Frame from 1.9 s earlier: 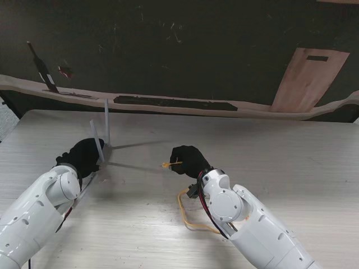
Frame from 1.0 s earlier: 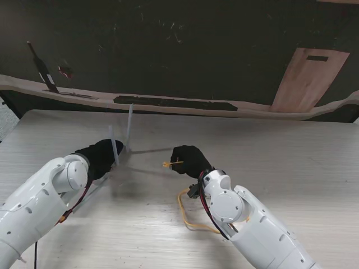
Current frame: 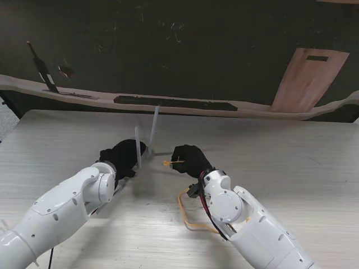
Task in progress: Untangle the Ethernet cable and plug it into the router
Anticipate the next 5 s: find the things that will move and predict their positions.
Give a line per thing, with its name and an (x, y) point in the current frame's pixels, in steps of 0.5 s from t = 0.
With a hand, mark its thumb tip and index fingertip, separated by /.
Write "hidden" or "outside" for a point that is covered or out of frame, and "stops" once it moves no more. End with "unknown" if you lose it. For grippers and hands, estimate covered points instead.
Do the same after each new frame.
black router with white antennas: (127, 160) (133, 161) (138, 166) (141, 168) (141, 168) (143, 168) (144, 169) (146, 169) (148, 169) stops
left hand: (134, 174)/(119, 147) (139, 174)/(129, 147) (144, 177)/(139, 150) (147, 180)/(144, 152) (148, 178)/(144, 151) (150, 179)/(146, 152) (152, 179)/(148, 152) (154, 179)/(149, 152) (156, 179)/(151, 152) stops
right hand: (172, 166)/(172, 159) (172, 165)/(172, 159) (173, 165)/(174, 159) (172, 168)/(173, 162) (167, 171)/(169, 166) (166, 170)/(169, 165) (171, 170)/(173, 164) (171, 171)/(174, 165) stops

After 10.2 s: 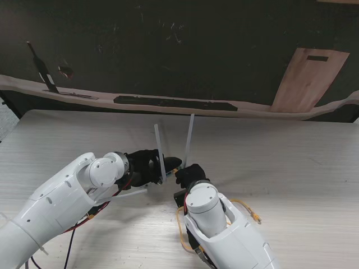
right hand: (176, 175)/(181, 170) (177, 176)/(181, 171) (176, 175)/(181, 171) (176, 175)/(181, 171) (175, 174)/(180, 170) (174, 176)/(179, 172) (174, 175)/(179, 171) (174, 174)/(179, 170) (173, 174)/(179, 173) (172, 173)/(179, 180) (173, 170)/(179, 180)

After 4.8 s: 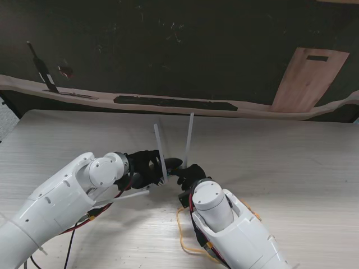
right hand: (171, 171)/(179, 181) (174, 167)/(179, 179) (174, 161)/(183, 179) (176, 159)/(188, 175) (180, 155)/(195, 165) (183, 155)/(197, 152) (184, 160)/(194, 153) (182, 167)/(190, 158) (179, 174)/(185, 162) (179, 177)/(183, 164) (178, 179)/(180, 166)

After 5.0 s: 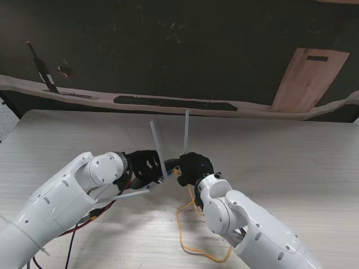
black router with white antennas: (154, 171) (154, 171) (154, 171) (153, 171) (153, 170) (153, 169) (154, 170) (146, 169) (135, 162) (131, 161) (130, 165)
yellow Ethernet cable: (206, 215) (206, 215) (205, 214) (205, 213) (204, 212) (204, 211) (204, 211) (202, 208) (195, 199) (193, 197) (192, 197)
left hand: (160, 180)/(155, 152) (160, 180)/(155, 152) (160, 180)/(155, 153) (160, 180)/(155, 153) (160, 179)/(154, 152) (160, 178)/(153, 152) (161, 179)/(154, 152) (155, 180)/(145, 150) (144, 171)/(135, 146) (139, 171)/(130, 145) (133, 147)/(124, 140)
right hand: (178, 179)/(180, 166) (178, 180)/(178, 166) (177, 180)/(177, 165) (176, 178)/(176, 163) (174, 175)/(174, 161) (172, 173)/(172, 159) (172, 174)/(174, 161) (172, 172)/(177, 164) (175, 170)/(180, 163) (177, 169)/(183, 162) (179, 167)/(184, 161)

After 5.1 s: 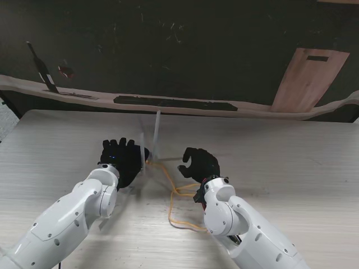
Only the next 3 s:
left hand: (131, 141)/(123, 138) (127, 127)/(117, 126) (129, 157)/(129, 128) (130, 176)/(134, 134) (139, 177)/(142, 135) (148, 177)/(151, 136) (155, 178)/(158, 137)
right hand: (179, 167)/(185, 161) (179, 164)/(186, 150) (191, 174)/(191, 140) (196, 182)/(195, 138) (195, 183)/(194, 138) stops

